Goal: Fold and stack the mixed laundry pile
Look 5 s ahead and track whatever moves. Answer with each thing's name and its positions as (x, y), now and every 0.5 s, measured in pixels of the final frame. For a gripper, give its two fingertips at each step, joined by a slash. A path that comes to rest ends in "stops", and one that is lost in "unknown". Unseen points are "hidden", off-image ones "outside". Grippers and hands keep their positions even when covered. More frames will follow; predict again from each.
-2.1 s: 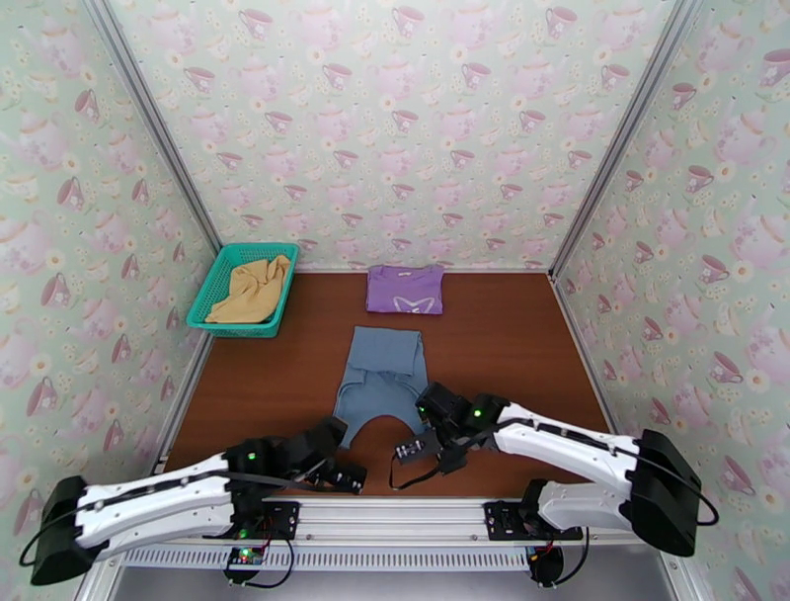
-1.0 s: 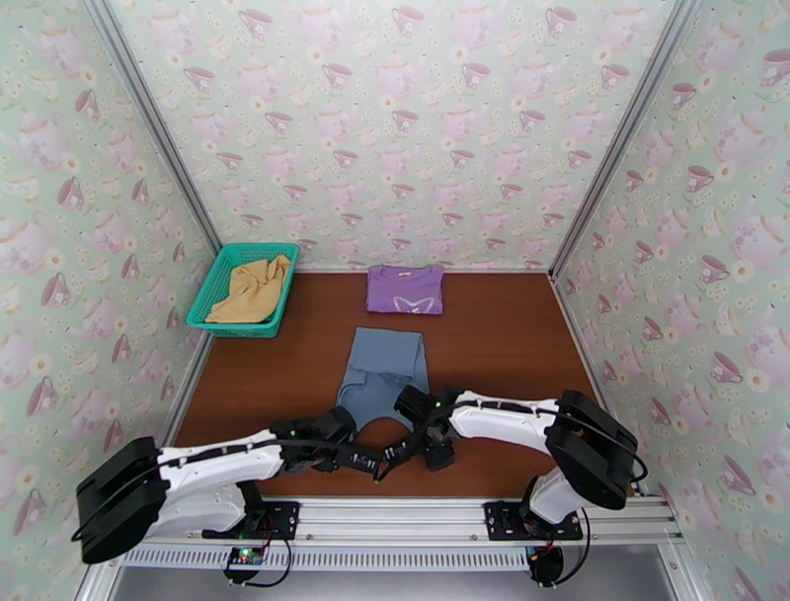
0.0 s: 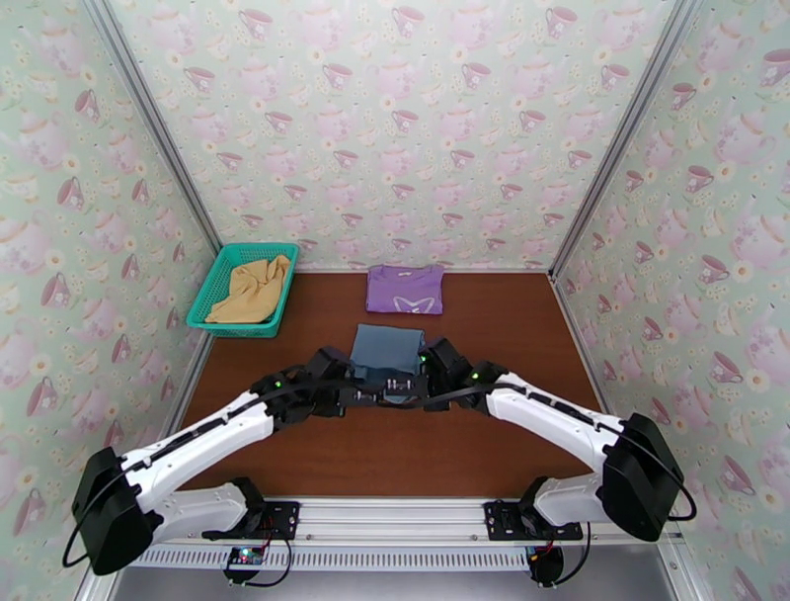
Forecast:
blue tank top: (388, 365) (388, 356) (388, 351) (390, 347) (389, 346) (389, 346) (389, 346) (389, 346) (390, 346) (395, 331) (402, 294)
left gripper: (339, 390)/(341, 386) (349, 340)/(351, 337) (354, 331)/(356, 327) (355, 328)/(356, 323) (352, 327)/(356, 314) (349, 321)/(356, 303) (356, 344)/(361, 326) (366, 350)/(369, 335) (369, 350)/(371, 340) (371, 333)/(373, 328) (378, 298)/(379, 293)
right gripper: (428, 385)/(427, 381) (426, 344)/(425, 341) (422, 335)/(421, 332) (423, 332)/(422, 326) (419, 334)/(417, 322) (413, 336)/(410, 322) (409, 348)/(407, 331) (404, 348)/(404, 332) (404, 347)/(404, 336) (413, 329)/(413, 324) (423, 291)/(423, 286)

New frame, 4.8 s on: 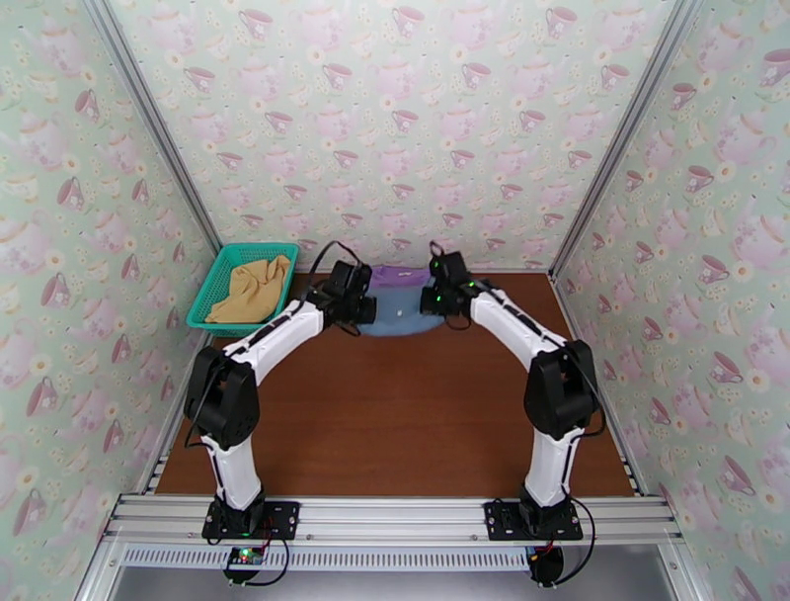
blue tank top: (400, 310) (405, 270) (404, 287) stops
yellow garment: (251, 292) (251, 292) (251, 292) (251, 292) (251, 292) (255, 292) (259, 292) (254, 280) (264, 277) (307, 334) (349, 401)
left gripper: (373, 313)/(374, 308) (385, 275)/(386, 270) (386, 297)/(389, 286) (373, 256)/(378, 240) (283, 266)/(284, 250) (280, 283)/(279, 268) (278, 299)/(274, 286) (259, 272)/(258, 267) (256, 252)/(255, 246) (298, 312)/(297, 306) (358, 380)/(357, 372)
right gripper: (422, 304)/(422, 299) (425, 271)/(425, 266) (420, 293)/(421, 281) (441, 260)/(442, 244) (446, 356)/(446, 338) (430, 370)/(428, 352) (413, 383)/(410, 367) (427, 378)/(425, 366) (428, 388)/(427, 380) (428, 395)/(427, 390) (428, 404)/(428, 399)

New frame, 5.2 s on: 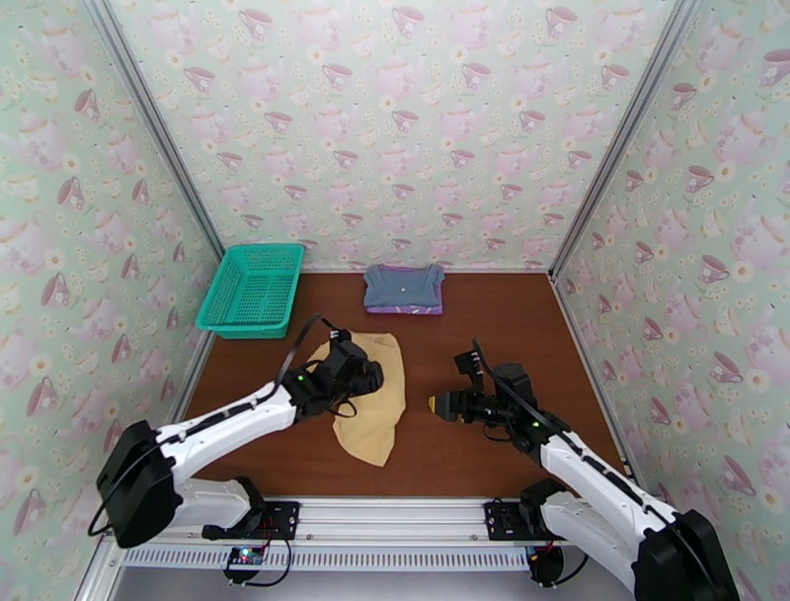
yellow garment: (367, 392) (372, 386) (372, 386) (372, 386) (372, 386) (372, 385) (362, 375) (361, 374) (351, 382) (346, 382) (344, 381)
left gripper: (381, 382)/(379, 367) (369, 360)/(367, 340) (378, 418)/(384, 398) (401, 455)/(393, 419) (404, 454)/(401, 430) (397, 437)/(397, 432) (388, 409)/(388, 404) (343, 367)/(343, 362) (332, 357)/(332, 352) stops
right gripper: (431, 407)/(431, 401) (406, 441)/(402, 422) (412, 432)/(413, 412) (476, 388)/(481, 370) (472, 397)/(476, 378) (473, 397)/(476, 378) (468, 396)/(471, 377) (429, 391)/(426, 375) (390, 419)/(383, 406) (374, 416)/(370, 407) (364, 402)/(363, 397)

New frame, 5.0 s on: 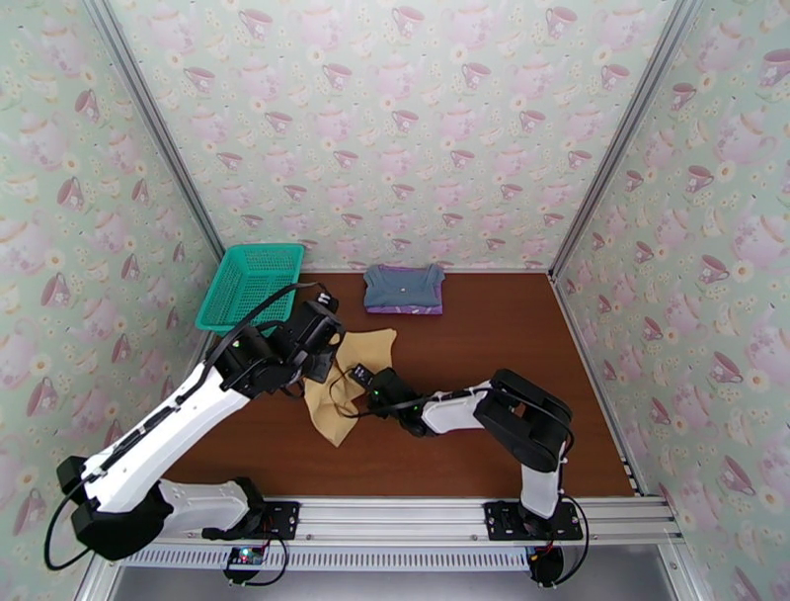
yellow garment: (344, 381) (365, 358) (398, 337) (423, 338) (423, 370) (423, 390) (425, 390) stops
left gripper: (326, 356)/(326, 351) (317, 336)/(317, 331) (338, 299)/(339, 294) (363, 295)/(364, 290) (364, 360)/(364, 355) (365, 395)/(365, 390) (368, 387)/(368, 382) (371, 379)/(371, 374) (372, 372)/(373, 367) (374, 360)/(375, 355) (379, 360)/(380, 352)
right gripper: (364, 402)/(363, 397) (422, 344)/(421, 340) (471, 296)/(470, 291) (494, 294)/(493, 289) (488, 354)/(487, 349) (483, 387)/(481, 382) (476, 378)/(474, 373) (469, 368)/(467, 363) stops

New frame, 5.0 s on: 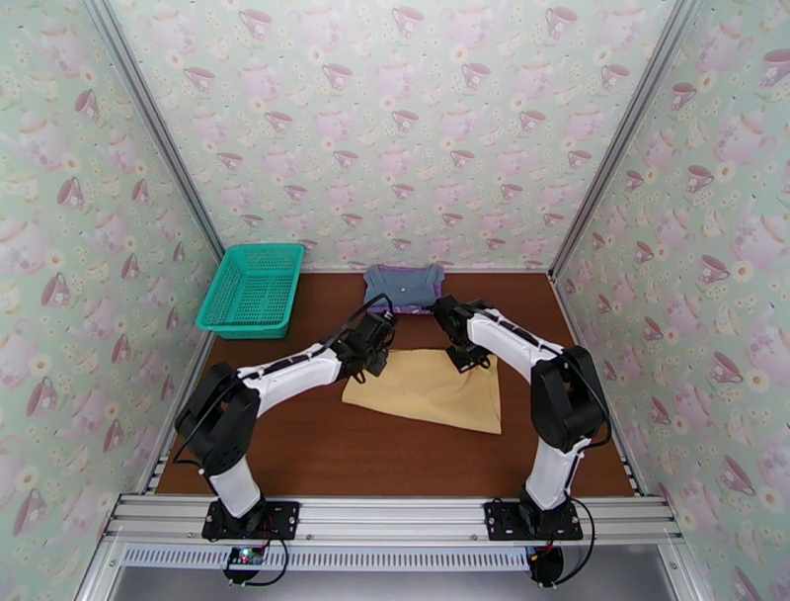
yellow garment: (431, 388) (436, 389) (436, 388) (432, 388) (419, 385) (416, 382) (416, 382) (416, 382) (409, 379) (388, 372) (380, 367)
left gripper: (379, 360)/(380, 352) (384, 365)/(385, 358) (384, 364)/(385, 359) (382, 367)/(383, 360) (373, 372)/(376, 358) (365, 371)/(369, 352) (357, 388)/(359, 371) (363, 381)/(365, 369) (363, 369)/(365, 364) (352, 356)/(354, 351) (347, 349)/(348, 344)
right gripper: (468, 362)/(465, 357) (477, 364)/(473, 358) (472, 361)/(466, 352) (420, 375)/(423, 361) (417, 392)/(418, 387) (417, 391)/(418, 386) (417, 390)/(418, 386) (415, 389)/(416, 384) (403, 386)/(404, 381) (375, 380)/(376, 375) (368, 377)/(369, 372)

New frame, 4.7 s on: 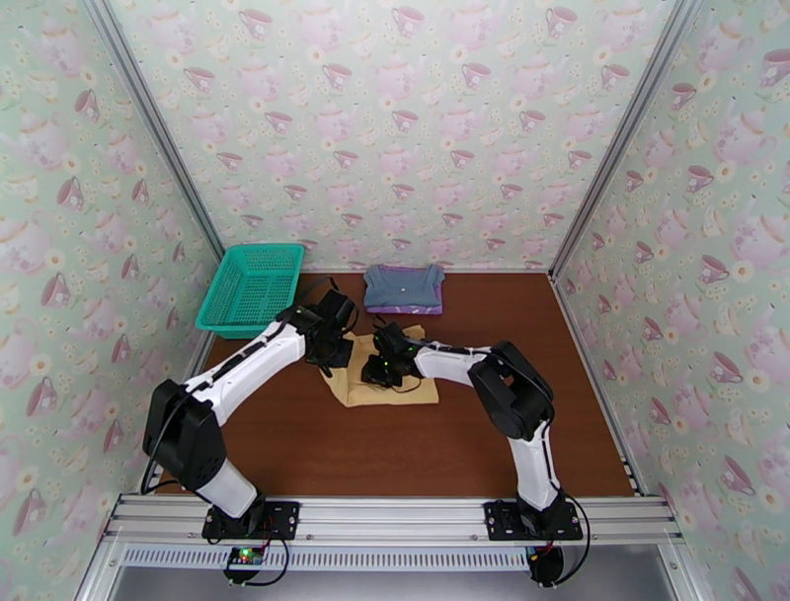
yellow garment: (380, 369) (380, 366) (382, 366) (390, 373) (397, 376) (402, 373) (407, 372) (414, 375) (419, 377) stops
left gripper: (348, 351)/(349, 346) (346, 347)/(347, 342) (346, 344)/(347, 339) (354, 346)/(355, 341) (363, 348)/(364, 343) (371, 349)/(372, 344) (384, 352)/(385, 347) (415, 361)/(416, 356) (440, 369)/(441, 364) (440, 369)/(442, 364) (448, 369)/(451, 359)
right gripper: (364, 377)/(365, 372) (370, 376)/(372, 372) (377, 376)/(378, 372) (386, 379)/(387, 374) (402, 382)/(403, 378) (429, 386)/(430, 381) (450, 390)/(451, 385) (448, 392)/(450, 387) (447, 394)/(448, 389) (448, 395)/(449, 390) (454, 397)/(455, 390)

